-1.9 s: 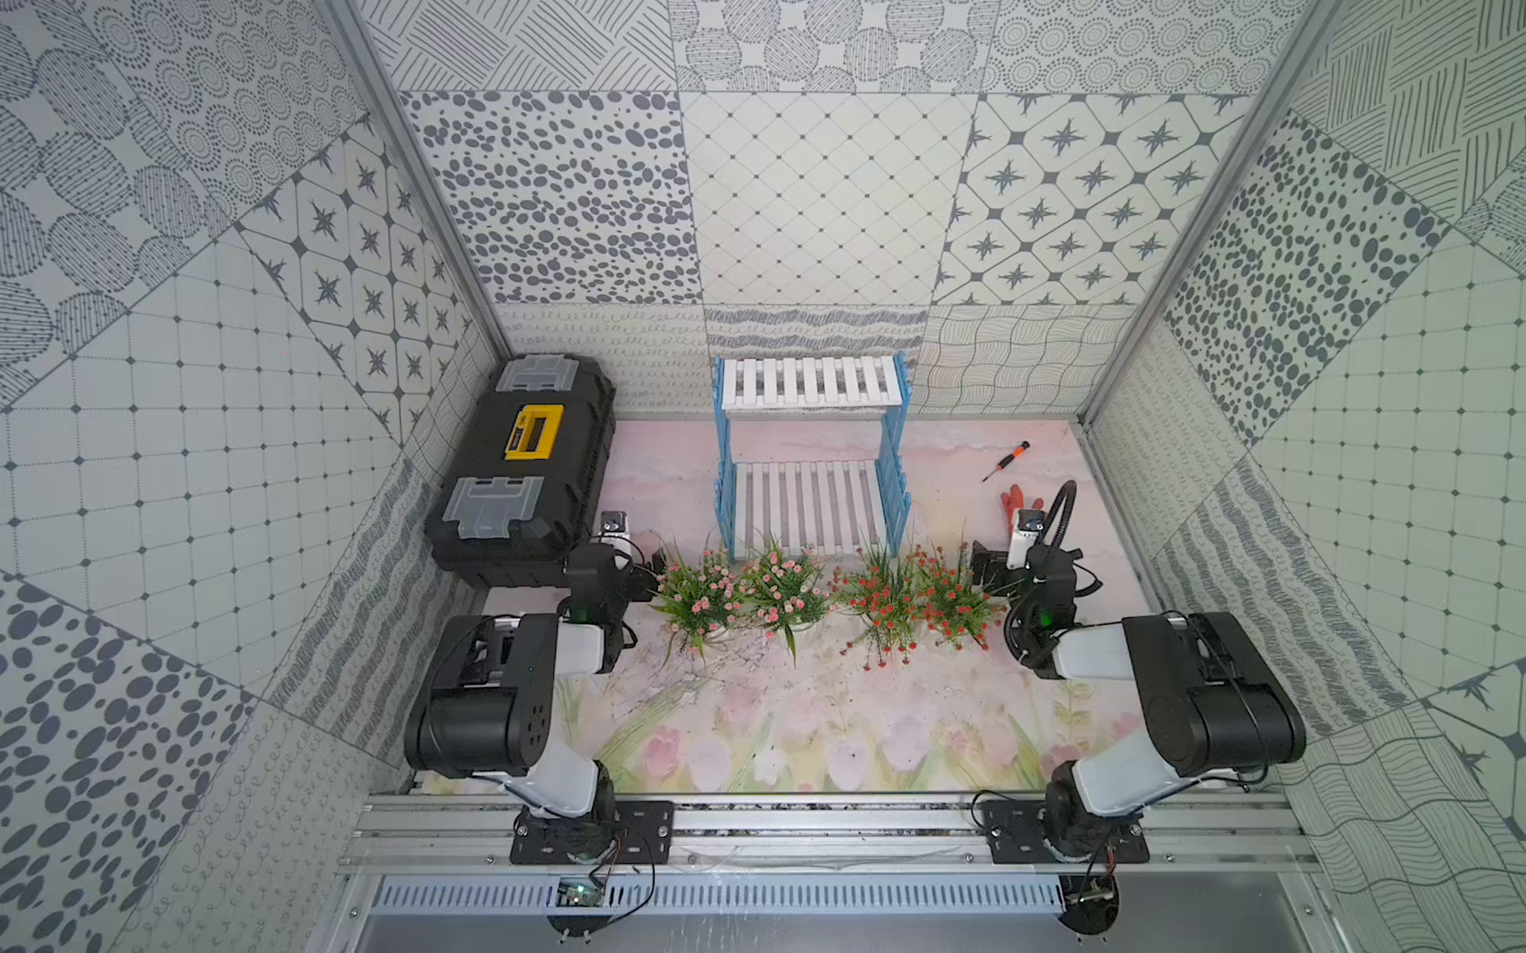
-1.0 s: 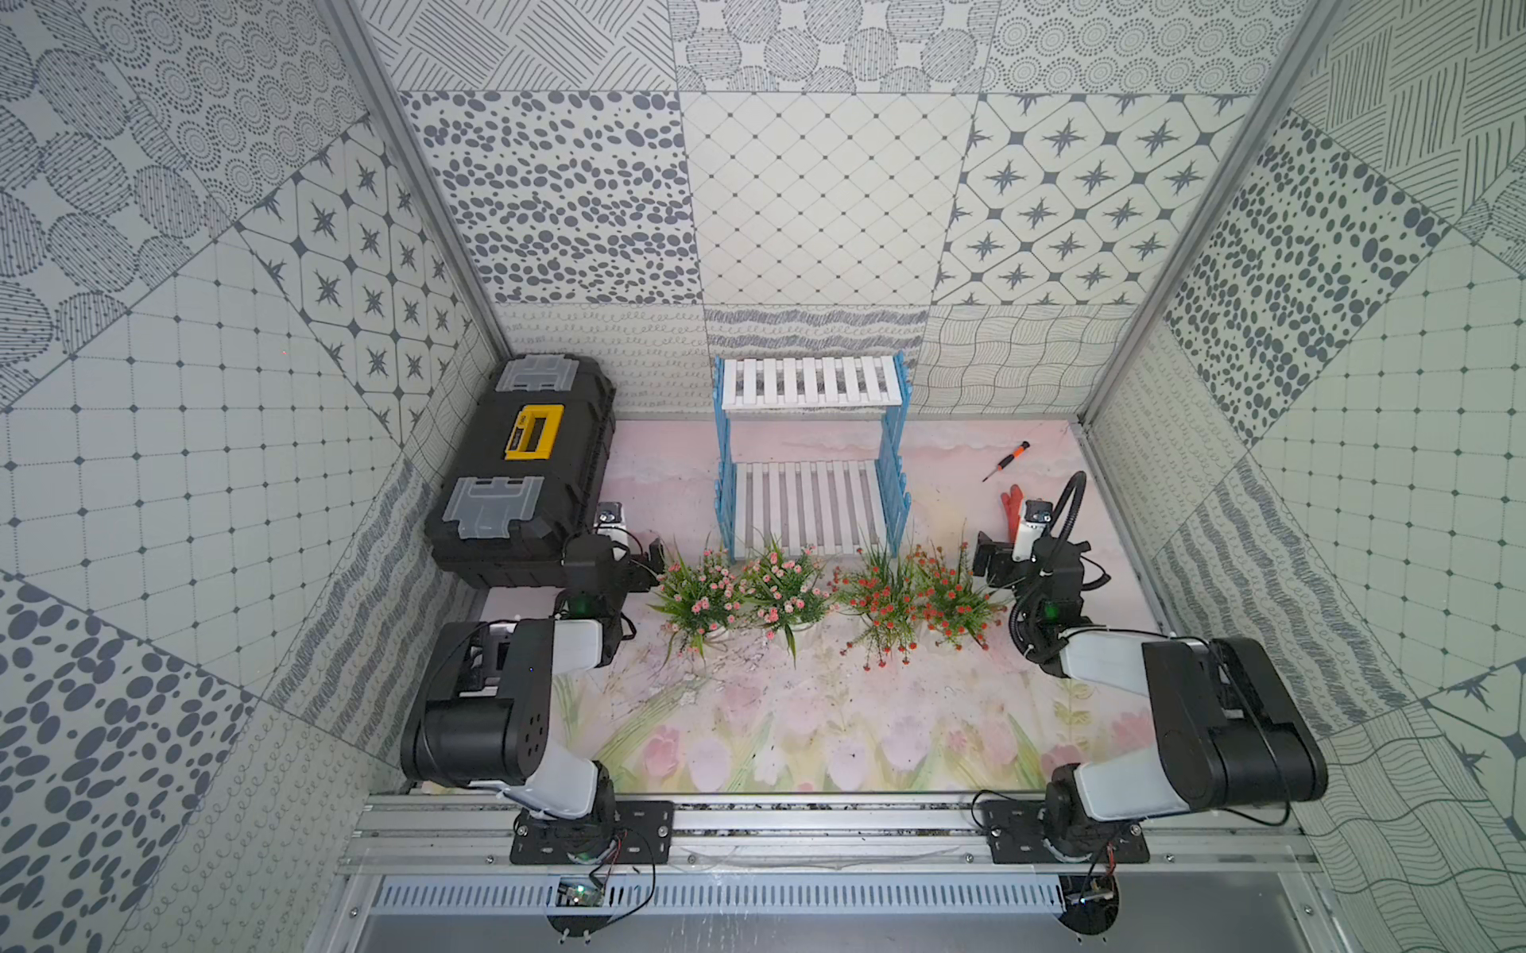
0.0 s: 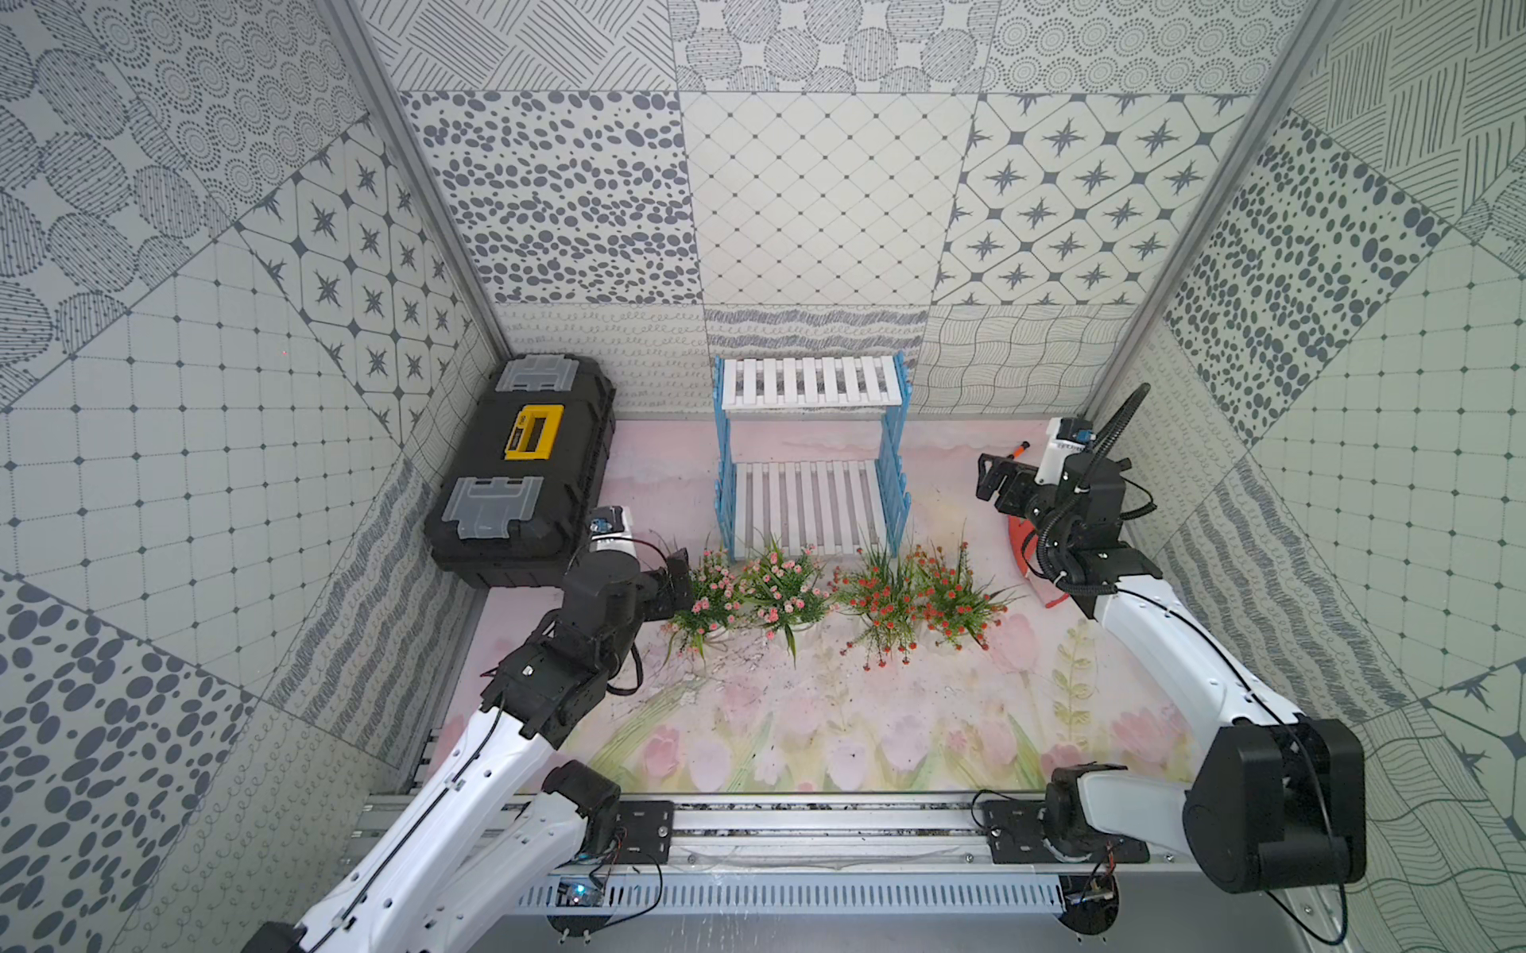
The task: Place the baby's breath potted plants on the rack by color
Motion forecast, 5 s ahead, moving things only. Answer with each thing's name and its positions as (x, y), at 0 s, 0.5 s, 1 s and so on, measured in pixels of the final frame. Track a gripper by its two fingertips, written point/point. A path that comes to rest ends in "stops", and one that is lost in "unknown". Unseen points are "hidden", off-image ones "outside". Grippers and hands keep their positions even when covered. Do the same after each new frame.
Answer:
pink baby's breath potted plant: (696, 598) (696, 598) (696, 598) (696, 598) (696, 596) (700, 591) (704, 586) (708, 579) (711, 577) stops
robot's left gripper: (618, 562)/(683, 554) (662, 650)/(725, 656) (660, 671)/(721, 681) (669, 663)/(729, 675) (671, 639)/(731, 647) (682, 621)/(740, 631) (693, 609)/(745, 619) (693, 603)/(745, 612) (697, 599)/(747, 608) (697, 589)/(749, 598) (702, 585)/(748, 593)
robot's right gripper: (979, 458)/(1033, 472) (970, 461)/(1025, 473) (956, 475)/(1009, 485) (950, 471)/(1002, 481) (939, 477)/(990, 488) (935, 477)/(986, 487) (934, 479)/(984, 488) (930, 483)/(981, 490) (923, 486)/(973, 492) stops

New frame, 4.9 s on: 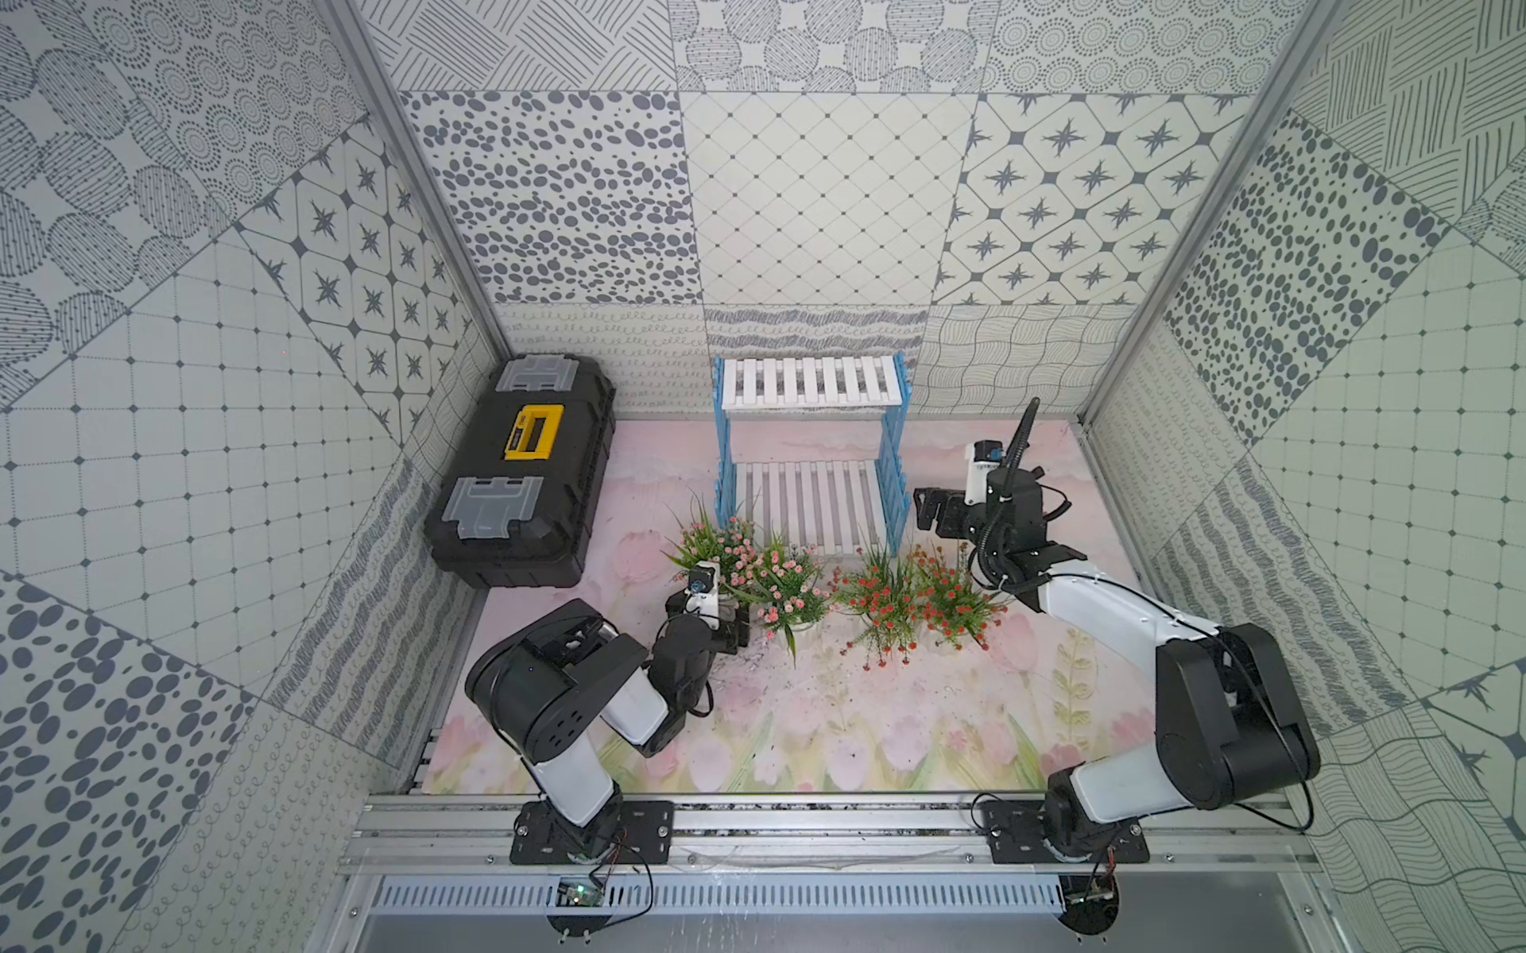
pink baby's breath potted plant: (715, 572) (725, 553) (731, 560) (735, 566) (741, 573) stops
robot's left gripper: (702, 585)/(748, 593) (699, 574)/(746, 582) (689, 586)/(735, 595) (693, 582)/(739, 589) (682, 542)/(737, 538) (687, 568)/(744, 562) (693, 605)/(750, 601) (700, 609)/(753, 608) (701, 609)/(752, 610) (697, 609)/(747, 612) (684, 605)/(736, 610)

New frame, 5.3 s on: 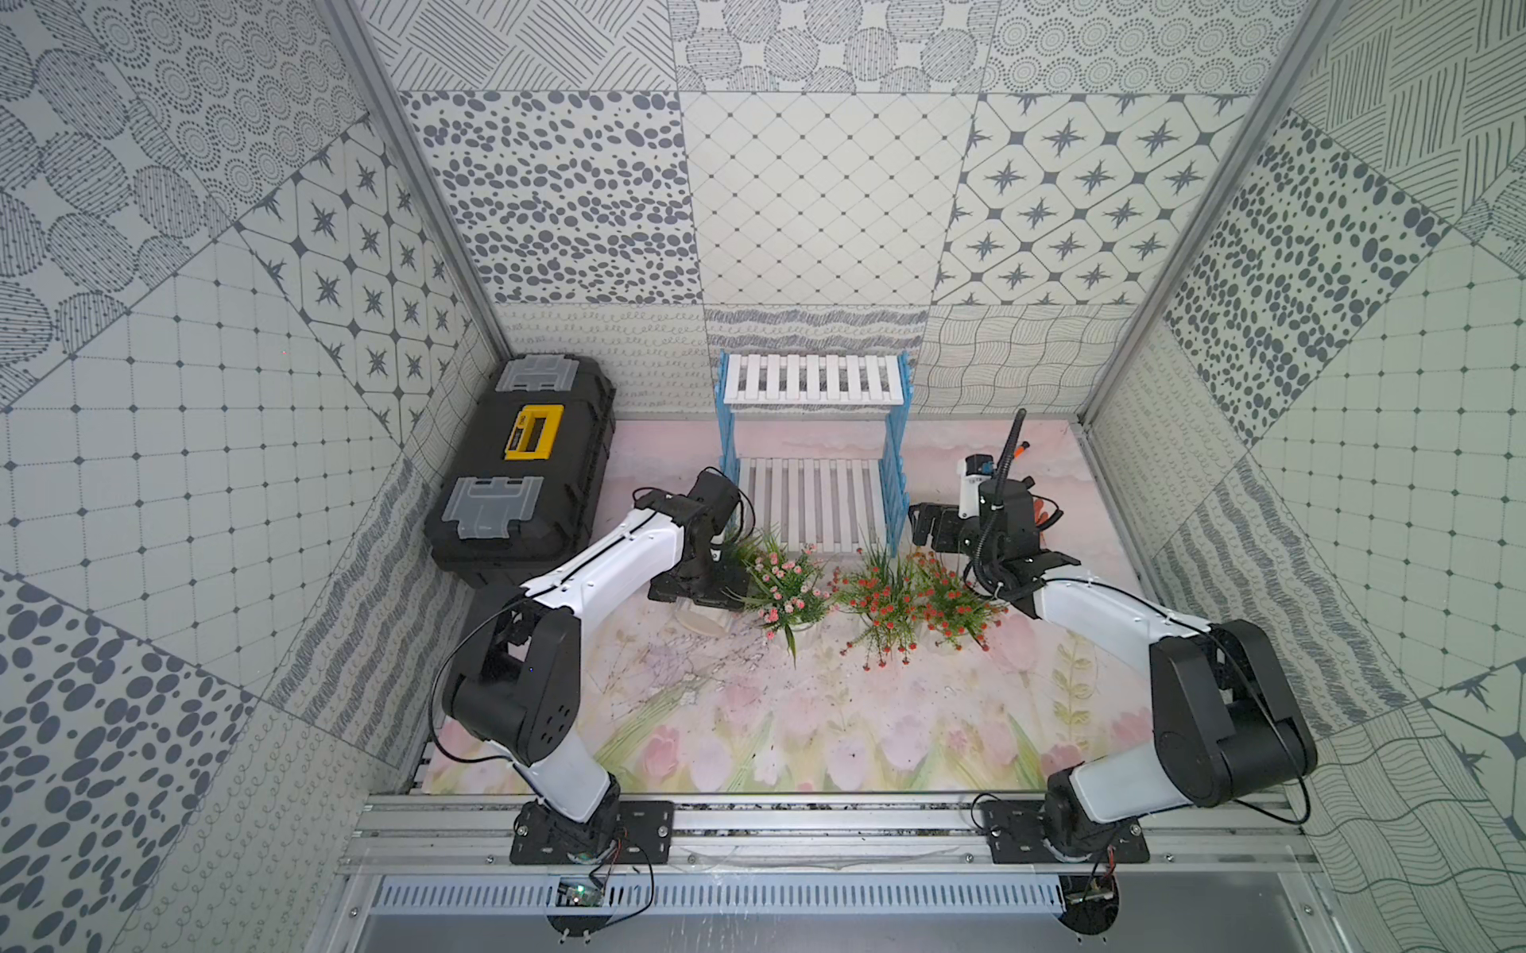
pink baby's breath potted plant: (744, 577) (742, 577) (741, 577) (741, 577) (734, 579) (712, 571) (697, 510) (731, 414) (778, 328) (782, 307) (779, 306)
robot's left gripper: (679, 600)/(737, 608) (688, 591)/(743, 606) (693, 597)/(742, 613) (692, 599)/(742, 614) (683, 601)/(735, 613) (665, 597)/(722, 603) (657, 544)/(719, 549) (707, 442)/(768, 451) (757, 358)/(816, 372) (760, 332)/(815, 344) (762, 329)/(815, 341)

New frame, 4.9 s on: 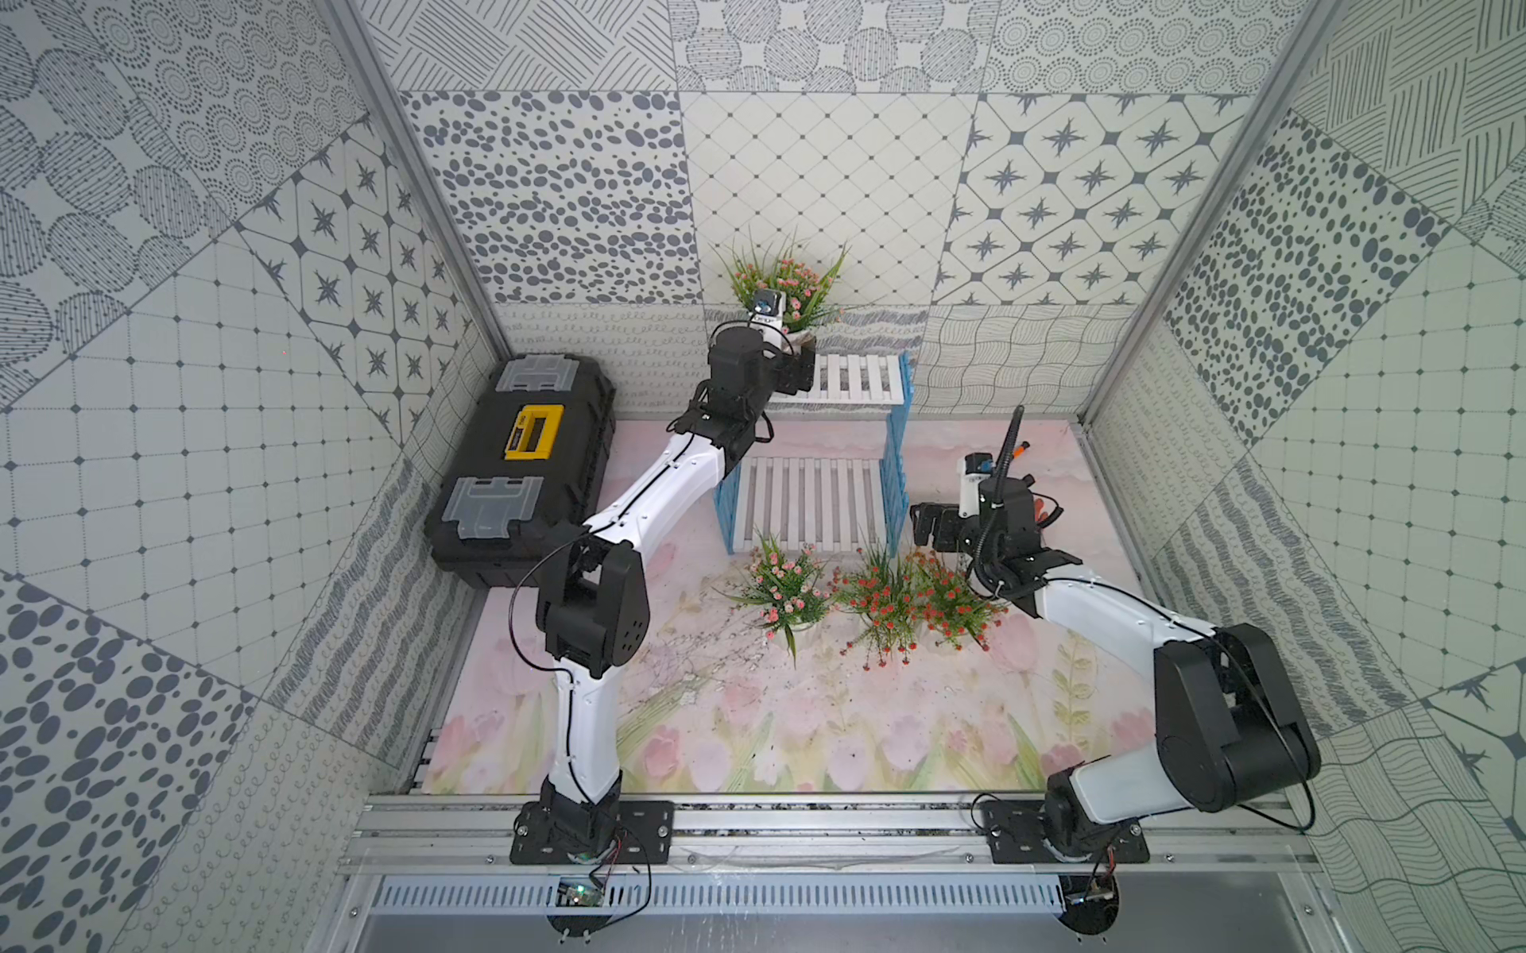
robot's left gripper: (762, 329)/(815, 341) (758, 339)/(811, 350) (757, 339)/(811, 350) (758, 341)/(814, 353) (755, 347)/(812, 359) (749, 353)/(806, 366) (730, 418)/(790, 436) (750, 583)/(804, 621) (753, 666)/(801, 711) (756, 656)/(803, 695) (777, 622)/(826, 658)

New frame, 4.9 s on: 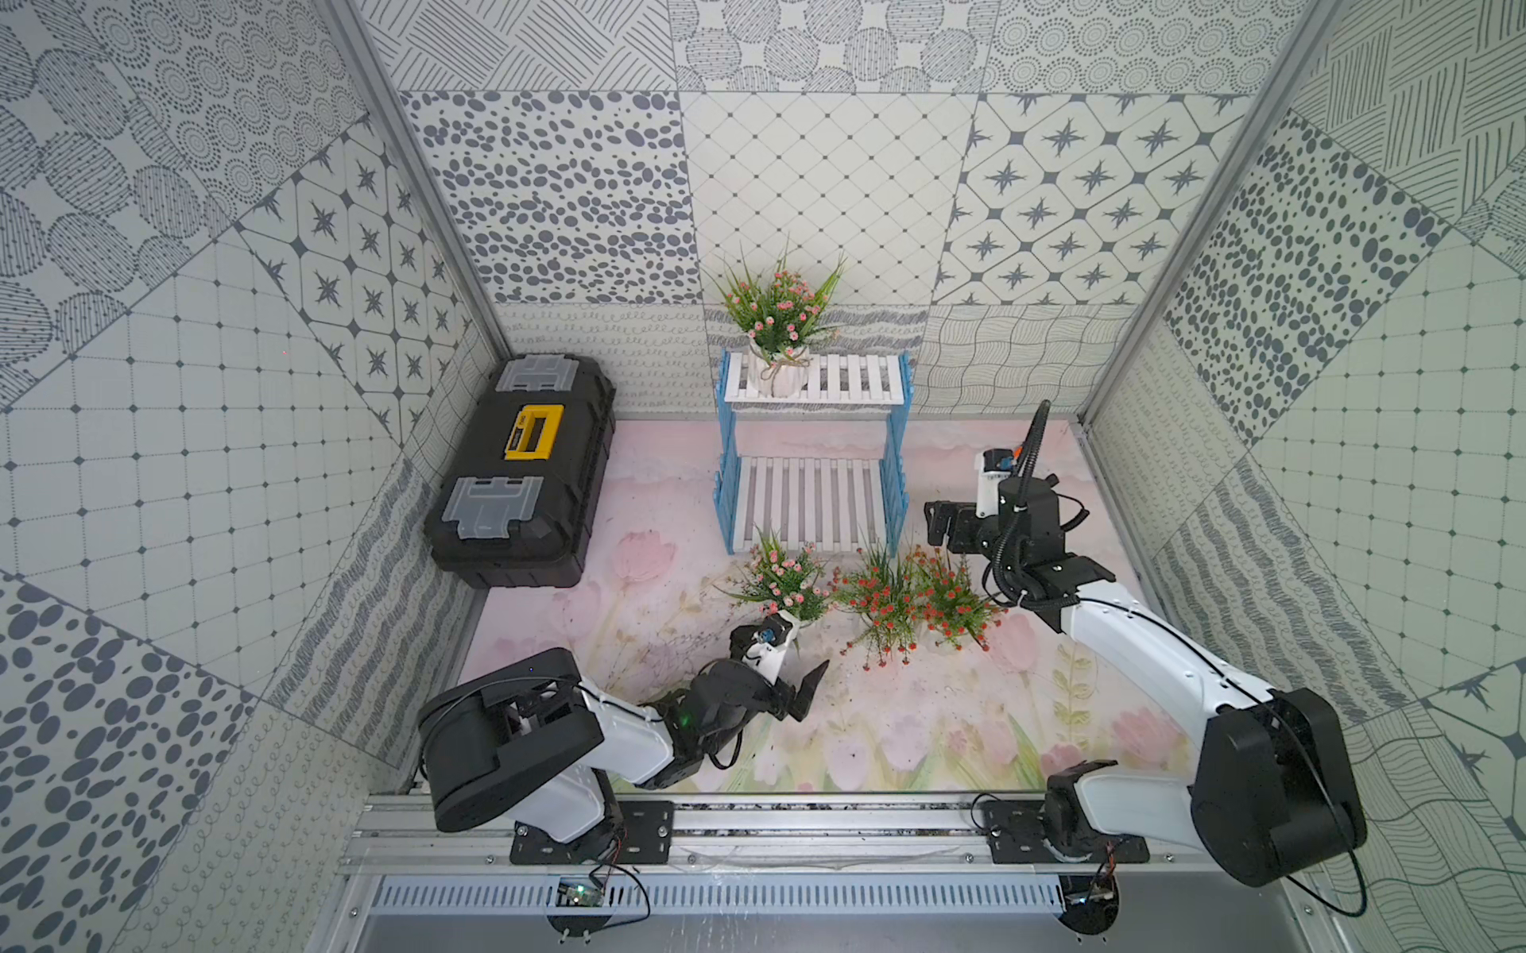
pink baby's breath potted plant: (782, 586) (789, 577) (791, 575) (793, 574) (796, 574) (796, 574) (796, 574) (796, 574) (794, 562) (799, 513) (832, 455)
robot's left gripper: (778, 626)/(826, 664) (790, 612)/(838, 649) (783, 599)/(833, 635) (777, 583)/(827, 614) (786, 576)/(835, 606) (788, 568)/(836, 597) (796, 565)/(837, 591) (793, 567)/(834, 594) (789, 554)/(831, 582) (792, 510)/(838, 539) (822, 455)/(871, 483)

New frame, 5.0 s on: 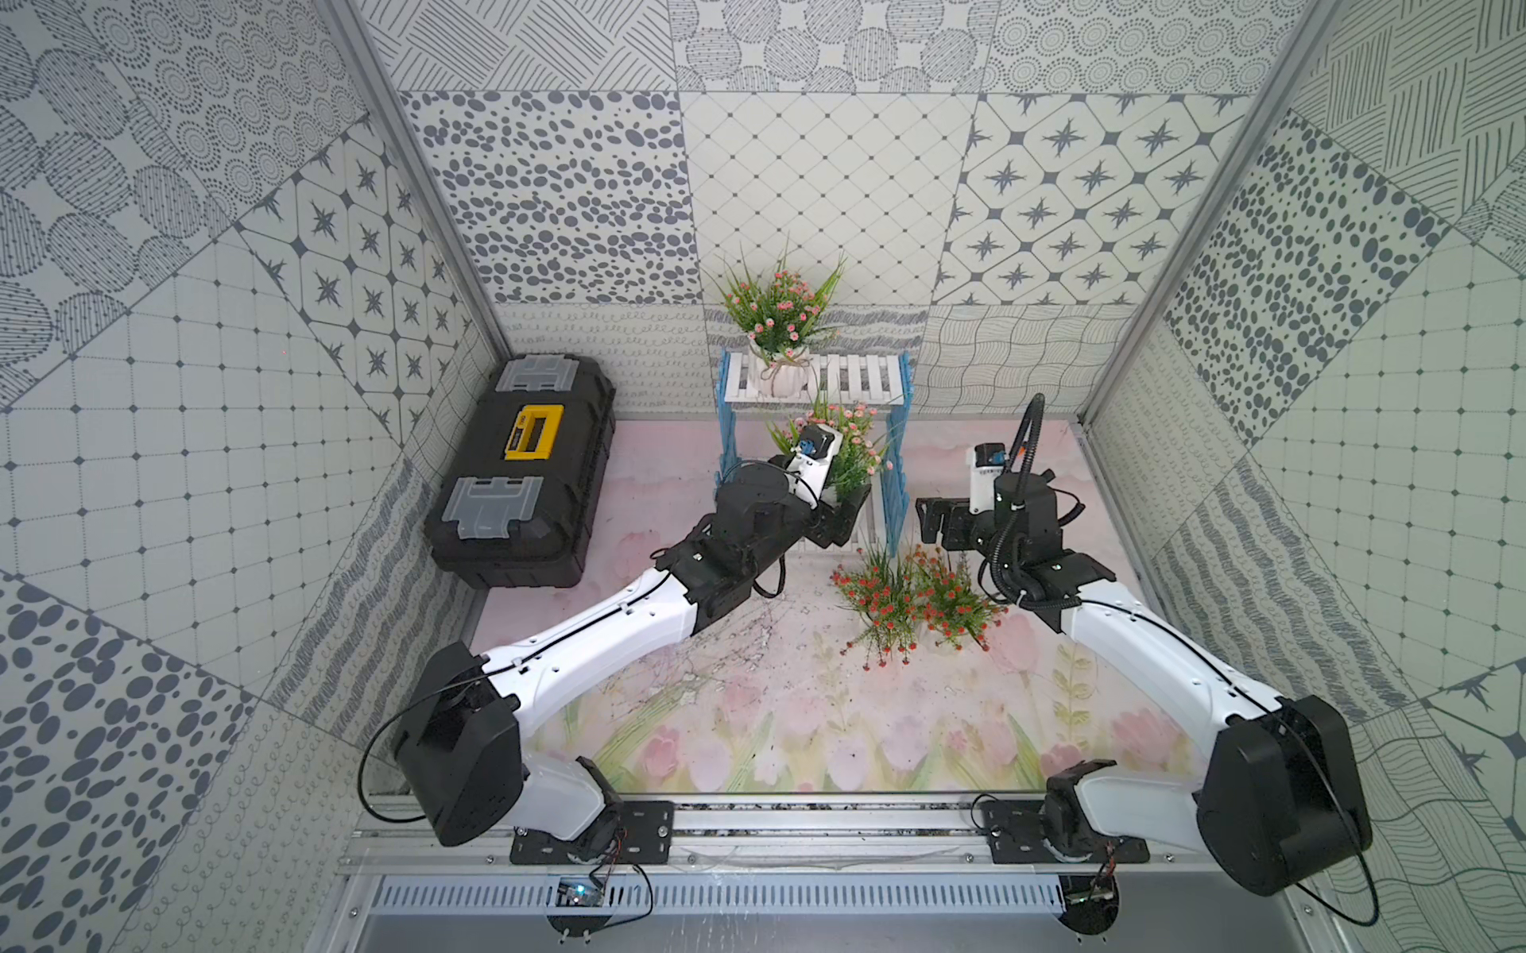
pink baby's breath potted plant: (830, 460) (867, 386) (877, 337) (875, 319) (867, 314) stops
robot's left gripper: (820, 459)/(868, 487) (861, 390)/(911, 417) (859, 345)/(908, 370) (861, 327)/(908, 350) (857, 325)/(903, 346) (850, 318)/(897, 338) (851, 318)/(897, 337) (848, 317)/(903, 339) (848, 311)/(903, 333) (847, 317)/(904, 339) (842, 322)/(901, 346)

